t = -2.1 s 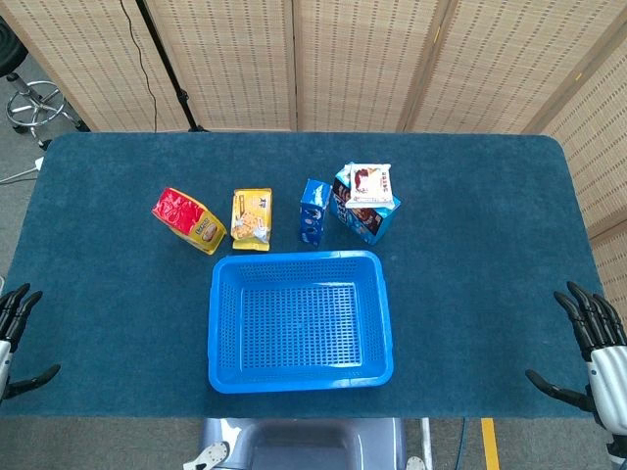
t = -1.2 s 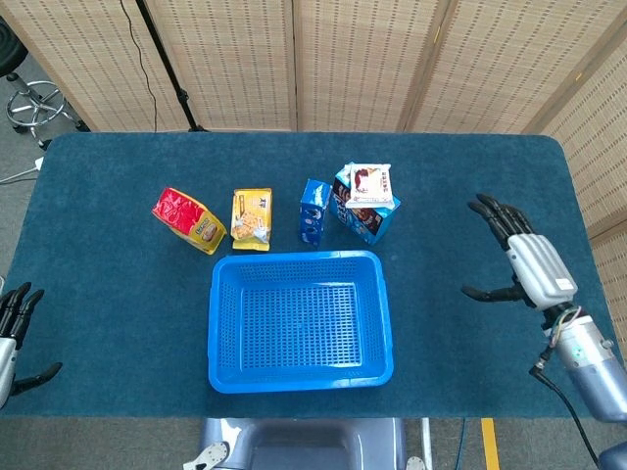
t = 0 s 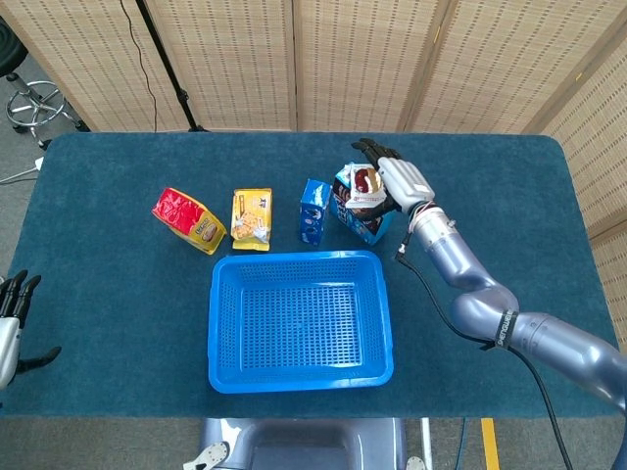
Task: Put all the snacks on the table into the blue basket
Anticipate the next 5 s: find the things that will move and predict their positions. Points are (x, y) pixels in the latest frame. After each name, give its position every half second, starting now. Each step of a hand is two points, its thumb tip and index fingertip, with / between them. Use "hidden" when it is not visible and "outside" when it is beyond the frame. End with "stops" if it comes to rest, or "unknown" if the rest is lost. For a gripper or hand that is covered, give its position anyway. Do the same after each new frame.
small white snack packet: (368, 186) (367, 186) (368, 184) (371, 182) (371, 235) (346, 326) (330, 343) stops
left robot hand: (61, 348)/(40, 276) (62, 346)/(41, 274) (63, 344)/(43, 273) (64, 345)/(45, 274) (67, 346)/(50, 274) (71, 346)/(55, 275) (71, 343)/(55, 272) (77, 302)/(61, 227) (123, 256)/(137, 187) (166, 241)/(193, 181) (194, 241)/(212, 203)
right robot hand: (357, 215)/(352, 145) (352, 210)/(354, 143) (350, 204)/(353, 159) (353, 205)/(351, 162) (362, 263)/(345, 215) (349, 352)/(318, 306) (342, 364)/(305, 296) (430, 332)/(413, 256) (502, 347)/(511, 269) (509, 337)/(526, 259) (506, 338)/(521, 260)

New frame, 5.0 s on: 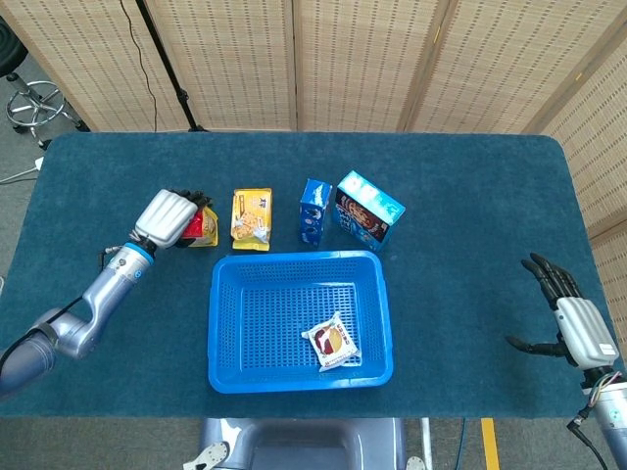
yellow and red Lipo bag: (192, 224) (188, 211) (244, 274) (309, 319) (291, 333) stops
left robot hand: (194, 241)/(212, 203) (176, 236)/(195, 199) (224, 296)/(251, 256) (304, 317)/(317, 277) (272, 289)/(294, 220) (218, 253)/(238, 183) (201, 242)/(226, 183) (216, 238)/(247, 189) (238, 236)/(270, 199) (250, 235)/(280, 204) (256, 235)/(283, 208)
right robot hand: (506, 338)/(521, 260) (503, 338)/(518, 261) (496, 341)/(509, 263) (492, 343)/(503, 267) (491, 344)/(499, 268) (488, 343)/(495, 268) (489, 342)/(497, 267) (491, 341)/(501, 266) (496, 338)/(507, 262) (506, 329)/(525, 254) (512, 327)/(534, 251)

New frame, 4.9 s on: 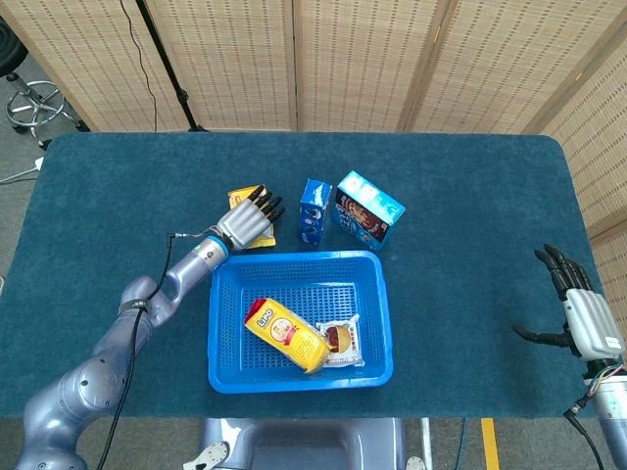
yellow biscuit packet: (252, 217) (250, 212) (251, 200) (255, 230) (305, 278) (313, 286) stops
narrow blue Oreo box: (315, 212) (315, 212) (315, 212) (315, 212) (315, 212) (315, 212) (315, 212) (315, 212) (315, 212) (315, 213) (302, 191)
left robot hand: (257, 236)/(285, 209) (252, 232)/(274, 208) (245, 222)/(269, 197) (245, 254)/(271, 233) (281, 306)/(321, 279) (300, 307)/(343, 253) (291, 240)/(296, 160) (297, 231)/(290, 155) (316, 231)/(308, 161) (316, 207)/(315, 175) (302, 185)/(303, 153)
right robot hand: (512, 326)/(535, 251) (508, 329)/(529, 253) (500, 335)/(518, 258) (493, 340)/(509, 262) (494, 341)/(508, 262) (495, 340)/(511, 262) (494, 341)/(507, 263) (494, 339)/(508, 262) (499, 335)/(514, 259) (499, 335)/(514, 259) (493, 339)/(505, 262)

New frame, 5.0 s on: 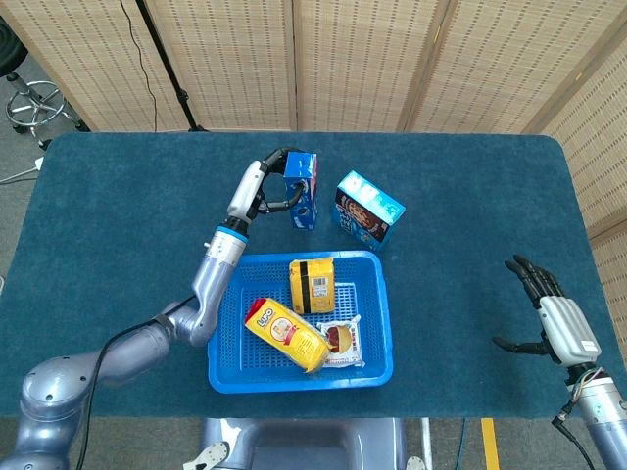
narrow blue Oreo box: (302, 191) (297, 210) (322, 272) (344, 304) (355, 290) (358, 279) stops
left robot hand: (302, 185)/(303, 153) (288, 212)/(300, 170) (320, 277)/(338, 240) (330, 317)/(354, 253) (268, 297)/(287, 216) (172, 280)/(174, 200) (104, 296)/(89, 220) (88, 305)/(67, 231) (84, 302)/(59, 228) stops
right robot hand: (493, 339)/(505, 262) (489, 342)/(501, 264) (492, 340)/(504, 263) (494, 338)/(508, 261) (511, 314)/(530, 238) (495, 269)/(512, 193) (446, 225)/(455, 148) (380, 206)/(381, 132) (364, 215)/(366, 151) (354, 219)/(358, 161) (359, 203)/(363, 158)

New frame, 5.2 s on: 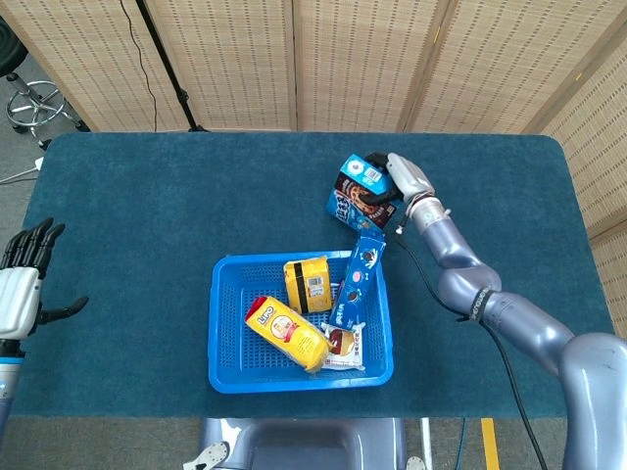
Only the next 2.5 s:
large blue chocolate chip cookie box: (364, 197) (372, 154) (342, 191) (326, 294) (317, 335) (310, 330)
right robot hand: (361, 197)/(365, 158) (378, 155)/(394, 110) (359, 184)/(369, 137) (329, 287)/(315, 239) (319, 315)/(292, 262) (319, 297)/(285, 226)

